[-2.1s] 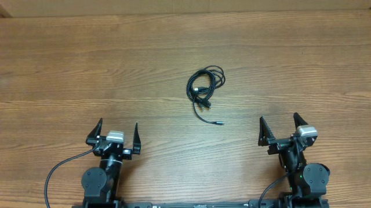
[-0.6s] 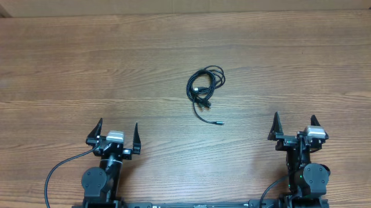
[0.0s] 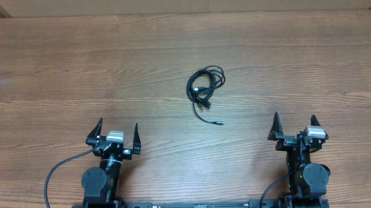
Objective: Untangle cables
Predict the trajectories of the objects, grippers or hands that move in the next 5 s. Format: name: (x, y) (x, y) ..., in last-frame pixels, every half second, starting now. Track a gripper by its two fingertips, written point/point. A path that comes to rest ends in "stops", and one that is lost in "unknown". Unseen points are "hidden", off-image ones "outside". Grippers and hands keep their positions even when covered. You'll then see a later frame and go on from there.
robot's left gripper: (103, 120)/(135, 124) (103, 120)/(135, 124) (97, 121)/(129, 123) (100, 119)/(132, 123) (102, 124)/(132, 122) (102, 124)/(132, 120) (109, 119)/(138, 114) (115, 115)/(143, 111) (115, 107)/(142, 102) (119, 104)/(144, 98) (142, 78)/(169, 79)
robot's right gripper: (277, 114)/(310, 116) (277, 114)/(310, 116) (277, 114)/(310, 116) (277, 114)/(310, 116) (277, 114)/(310, 116) (278, 114)/(311, 116) (279, 113)/(310, 117) (276, 115)/(305, 120) (268, 108)/(297, 112) (261, 85)/(289, 90) (255, 82)/(282, 86)

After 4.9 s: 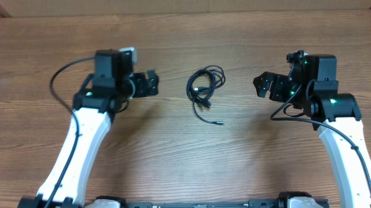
black cable with silver plug: (205, 92) (205, 92) (204, 93) (204, 95) (204, 97) (206, 101) (207, 104) (207, 108) stops
black USB cable: (206, 86) (206, 86) (205, 86) (205, 88) (205, 91) (207, 95) (209, 99) (211, 101) (213, 103) stops
robot's left gripper: (133, 80)/(159, 78) (162, 67)/(188, 72) (185, 73)/(202, 80) (189, 82)/(193, 84) (191, 89)/(191, 89) (198, 87)/(198, 87) (200, 90)/(201, 90) (191, 92)/(191, 92) (169, 85)/(177, 85) (193, 74)/(212, 84) (196, 87)/(207, 97)
robot's right gripper: (255, 82)/(282, 86) (255, 82)/(282, 87) (255, 83)/(282, 87) (255, 83)/(282, 88) (252, 80)/(278, 84) (226, 88)/(243, 90) (216, 92)/(227, 93) (224, 97)/(224, 97) (231, 101)/(231, 101) stops

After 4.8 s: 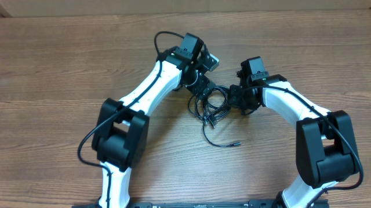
black cable with silver plug: (209, 110) (209, 110) (209, 110) (201, 94) (201, 96) (202, 96) (201, 97) (190, 99) (172, 99) (163, 99) (163, 99)
black USB cable: (214, 104) (216, 105) (217, 105) (214, 101) (213, 102) (213, 102) (212, 103) (206, 102) (191, 101) (182, 100) (182, 101)
robot's left gripper: (194, 79)/(210, 93) (202, 94)/(203, 94) (197, 92)/(197, 93) (161, 83)/(166, 82) (163, 81)/(179, 78) (173, 87)/(190, 87) (179, 87)/(181, 87) (157, 96)/(157, 96) (122, 98)/(123, 98) (131, 78)/(144, 74) (180, 70)/(199, 72)
robot's right gripper: (230, 103)/(230, 103) (229, 103)/(229, 103) (232, 105)/(232, 105) (236, 107)/(236, 107) (236, 107)/(236, 107) (235, 107)/(235, 107) (235, 107)/(235, 107) (233, 108)/(233, 108) (235, 110)/(237, 111) (234, 109)/(241, 112) (233, 103)/(242, 106)

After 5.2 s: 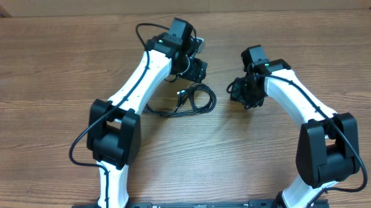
black cable with silver plug: (163, 99) (163, 99) (163, 99) (163, 100) (166, 100) (168, 100) (170, 99) (171, 99) stops
black USB cable: (182, 101) (182, 101) (182, 101) (182, 101) (185, 99) (187, 98) (188, 97) (188, 96) (186, 96) (184, 96) (186, 93)
robot's left gripper: (185, 70)/(204, 76) (184, 78)/(199, 84) (190, 90)/(195, 92) (194, 90)/(194, 90) (201, 87)/(201, 87) (202, 91)/(202, 91) (205, 85)/(205, 85) (213, 89)/(213, 89) (201, 84)/(202, 84) (203, 86)/(203, 86) (207, 86)/(207, 86)
robot's right gripper: (233, 99)/(242, 102) (240, 95)/(249, 99) (239, 96)/(249, 99) (234, 95)/(243, 99) (220, 93)/(232, 95) (213, 87)/(225, 88) (213, 86)/(227, 87) (209, 84)/(221, 84) (221, 84)/(231, 86) (203, 93)/(213, 92) (203, 81)/(211, 77)

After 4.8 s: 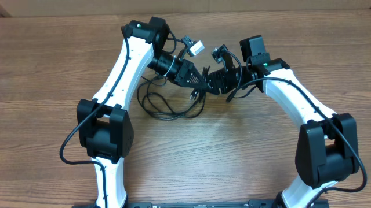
black cable with silver plug: (170, 98) (173, 94) (174, 94) (174, 94) (173, 95) (153, 82) (156, 71) (164, 57) (175, 63) (187, 74) (199, 84)
black USB cable: (185, 95) (187, 91) (190, 93) (196, 95) (199, 95) (220, 91) (267, 68) (289, 38) (288, 48) (283, 69) (278, 90)
robot's left gripper: (207, 85)/(207, 85) (207, 85)/(207, 85) (195, 85)/(195, 85) (185, 82)/(185, 82) (176, 89)/(176, 89) (129, 75)/(129, 75) (96, 66)/(96, 66) (100, 64)/(100, 64) (106, 49)/(106, 49) (149, 49)/(150, 49) (149, 52)/(149, 52)
robot's right gripper: (199, 86)/(206, 82) (207, 74)/(216, 72) (233, 85)/(236, 86) (204, 84)/(215, 86) (208, 85)/(213, 87) (269, 97)/(269, 97) (356, 62)/(356, 62) outside outside (330, 16)/(330, 16) (333, 30)/(359, 41)

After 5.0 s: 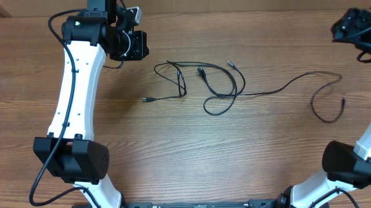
black cable with silver plug: (199, 84) (199, 84) (199, 84) (199, 84) (198, 87) (199, 91) (204, 92) (208, 92) (204, 92) stops
black USB cable: (278, 90) (278, 90) (278, 90) (278, 90) (275, 89) (269, 87) (262, 82) (256, 77) (253, 77) (252, 77) (250, 78)
robot's left gripper: (149, 52)/(149, 52) (177, 64)/(187, 64) (198, 76)/(214, 79) (199, 76)/(216, 77) (192, 79)/(209, 80) (187, 79)/(205, 80) (186, 80)/(205, 81) (175, 85)/(190, 86) (165, 84)/(174, 83) (190, 83)/(205, 81) (209, 83)/(227, 82)
robot's right gripper: (333, 30)/(359, 41) (284, 48)/(311, 64) (258, 79)/(277, 97) (243, 90)/(253, 103) (248, 97)/(248, 97) (241, 88)/(241, 88) (243, 50)/(243, 50) (293, 52)/(293, 52) (283, 62)/(293, 66) (264, 89)/(272, 93) (257, 102)/(259, 102)

